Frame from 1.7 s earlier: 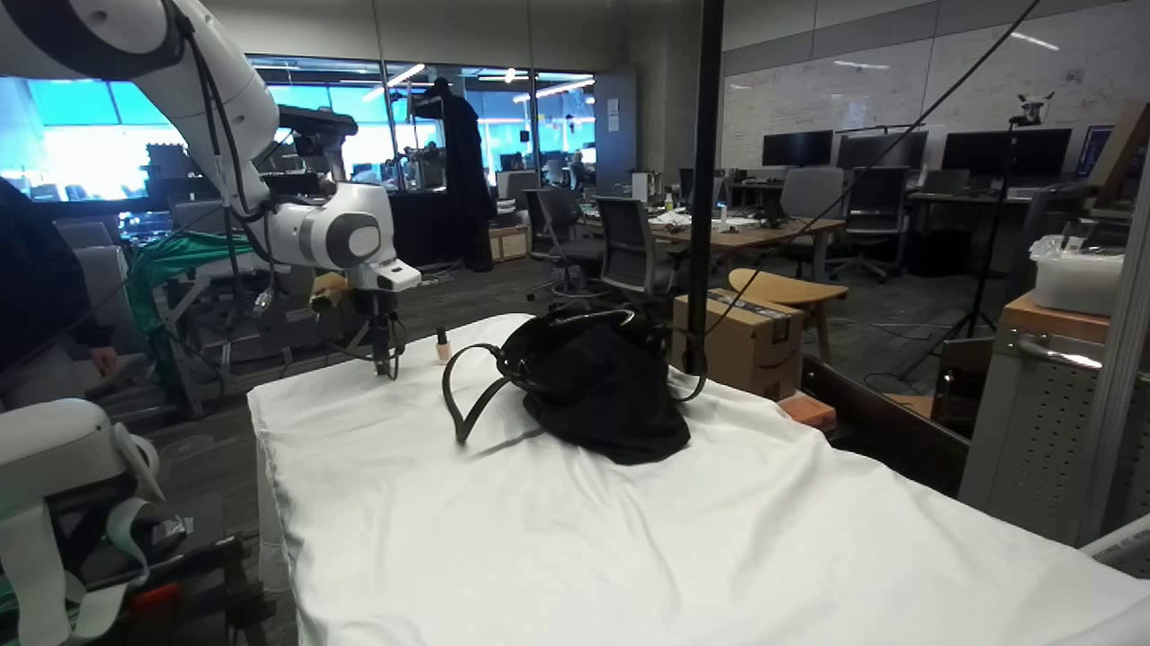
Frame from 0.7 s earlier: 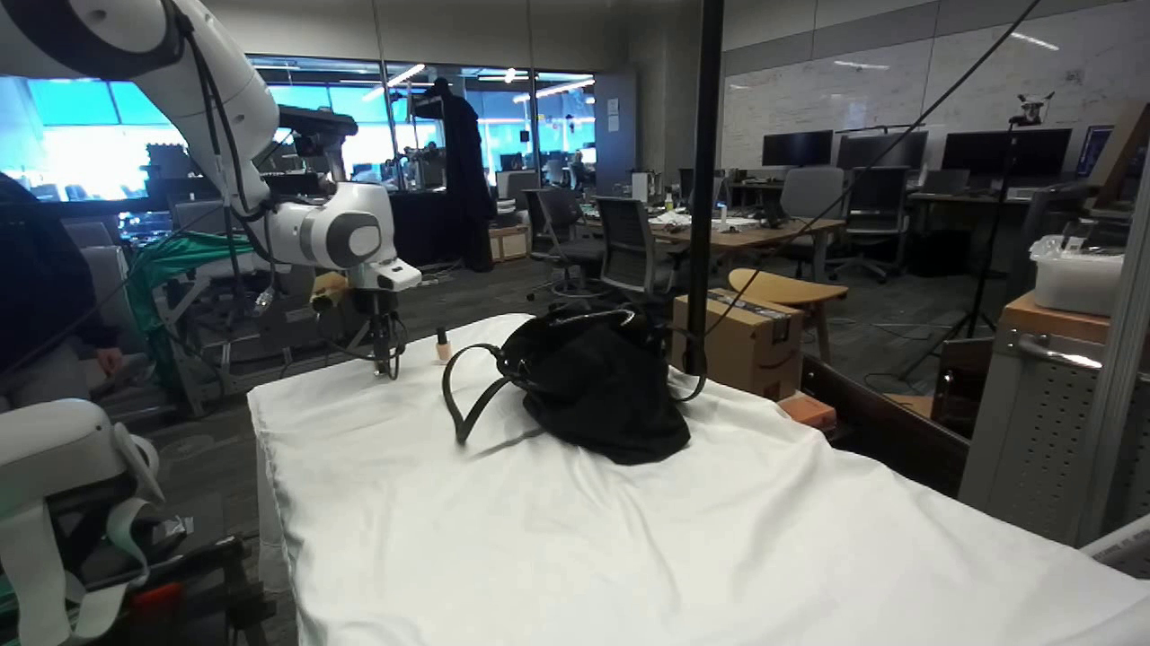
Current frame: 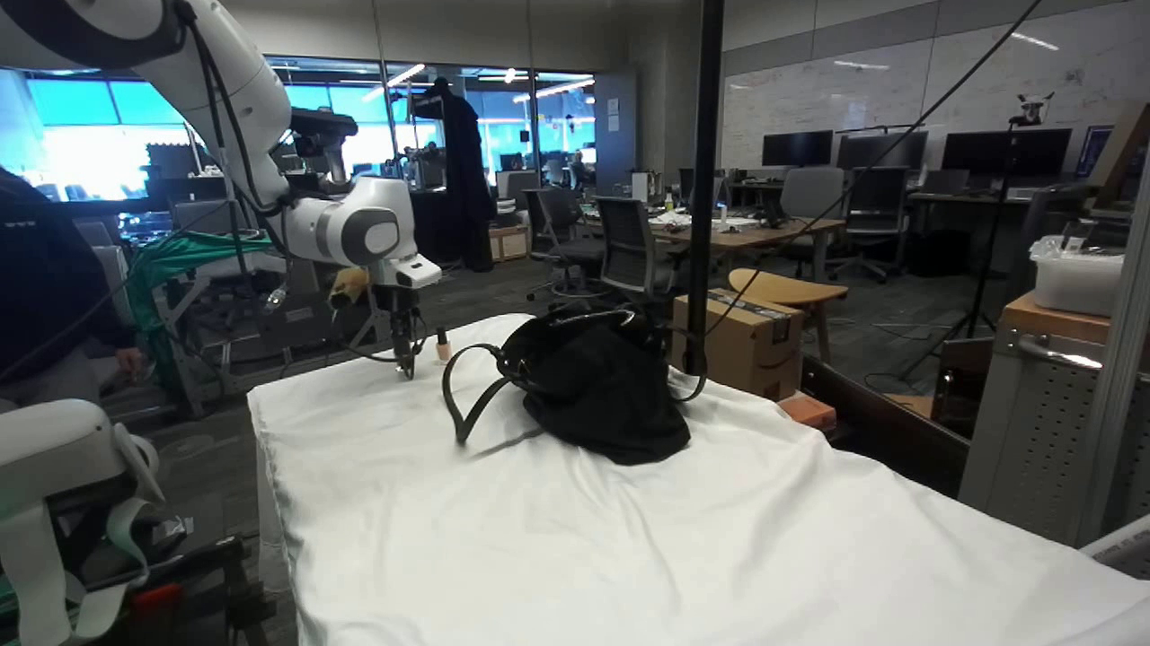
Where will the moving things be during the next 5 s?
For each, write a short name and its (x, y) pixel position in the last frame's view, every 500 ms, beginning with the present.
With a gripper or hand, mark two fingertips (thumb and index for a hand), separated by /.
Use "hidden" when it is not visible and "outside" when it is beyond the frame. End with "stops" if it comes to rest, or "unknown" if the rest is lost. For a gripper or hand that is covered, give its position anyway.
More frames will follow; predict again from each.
small dark cosmetic tube: (406, 368) (459, 350) (491, 339) hidden hidden hidden hidden hidden hidden hidden hidden
human hand on the right: (138, 366)/(131, 380) (129, 372)/(122, 386) (121, 376)/(114, 390) (114, 379)/(107, 393) (107, 381)/(100, 396) (109, 381)/(102, 395) (118, 378)/(111, 393) (121, 375)/(114, 389) (118, 370)/(111, 383) (118, 365)/(110, 378) (119, 361)/(112, 373)
gripper: (407, 367)/(407, 357) (455, 352)/(456, 342) (515, 333)/(514, 323) (560, 333)/(558, 322) (593, 341)/(591, 330) (592, 346)/(589, 323) (560, 340)/(557, 316) (503, 332)/(506, 311) (448, 327)/(454, 309) (417, 328)/(422, 312) (428, 326)/(428, 312)

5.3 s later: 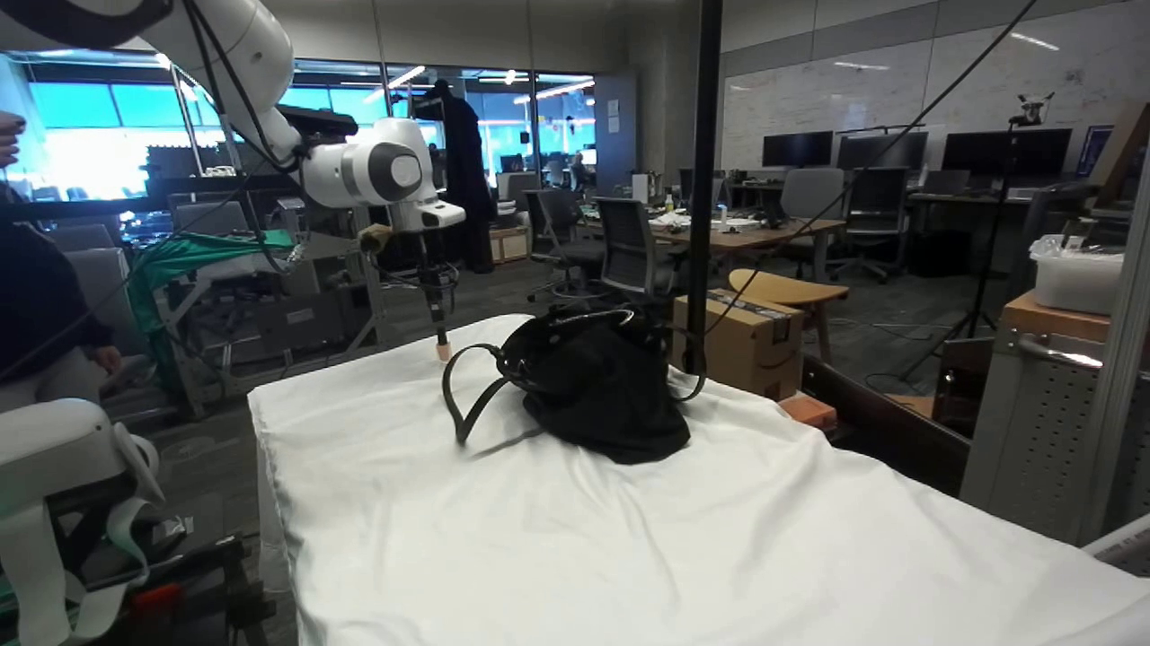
human hand on the left: (9, 129)/(25, 120) (19, 150)/(43, 144) (18, 160)/(40, 156) (11, 165)/(29, 162) (13, 190)/(31, 188) (12, 185)/(33, 181) (4, 181)/(14, 179) outside outside outside outside
gripper: (440, 319)/(435, 306) (454, 320)/(442, 307) (460, 335)/(447, 321) (460, 345)/(447, 331) (456, 358)/(443, 344) (457, 359)/(445, 346) (454, 358)/(442, 344) (448, 350)/(437, 337) (443, 340)/(435, 328) (435, 344)/(429, 332) (435, 354)/(429, 340)

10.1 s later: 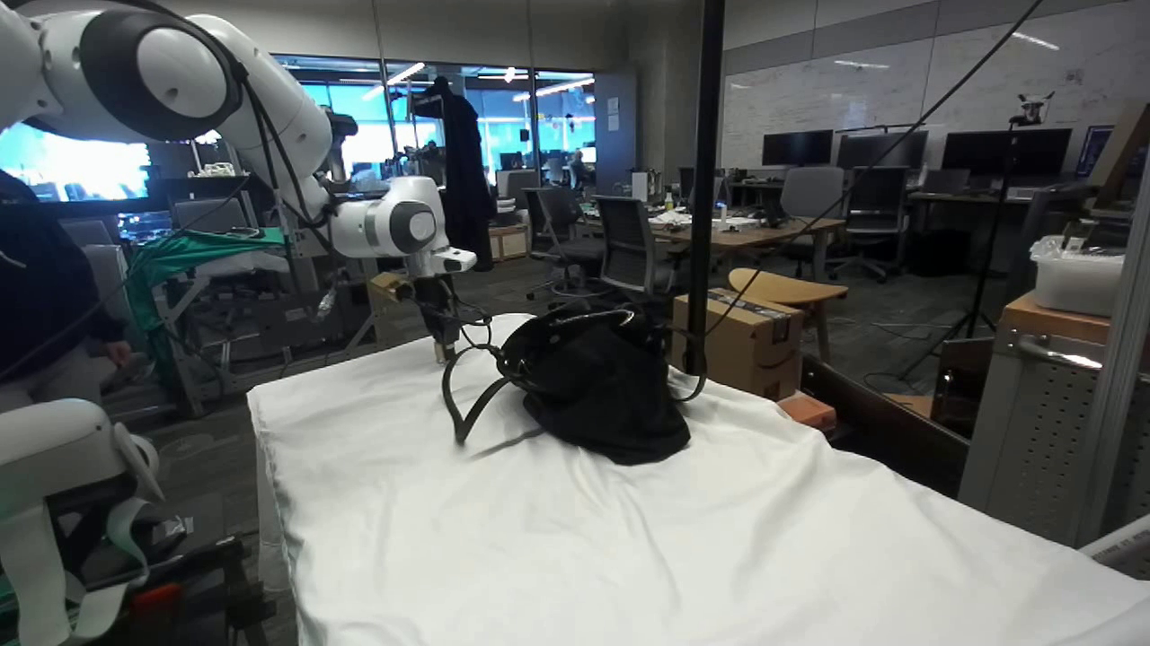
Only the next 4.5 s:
beige makeup bottle with black cap: (442, 345) (461, 328) (497, 311) (544, 304) (580, 307) (606, 321) hidden hidden hidden hidden
human hand on the right: (129, 355)/(122, 368) (131, 361)/(124, 375) (125, 368)/(118, 382) (117, 373)/(110, 387) (109, 375)/(104, 389) (108, 375)/(103, 390) (112, 380)/(106, 395) (108, 387)/(101, 401) (88, 389)/(80, 403) (67, 392)/(58, 405)
gripper: (452, 357)/(445, 352) (468, 344)/(461, 339) (506, 321)/(500, 315) (552, 312)/(547, 305) (591, 317)/(587, 310) (609, 334)/(604, 323) (602, 332)/(592, 314) (518, 320)/(505, 305) (435, 294)/(426, 280) (388, 296)/(379, 283)

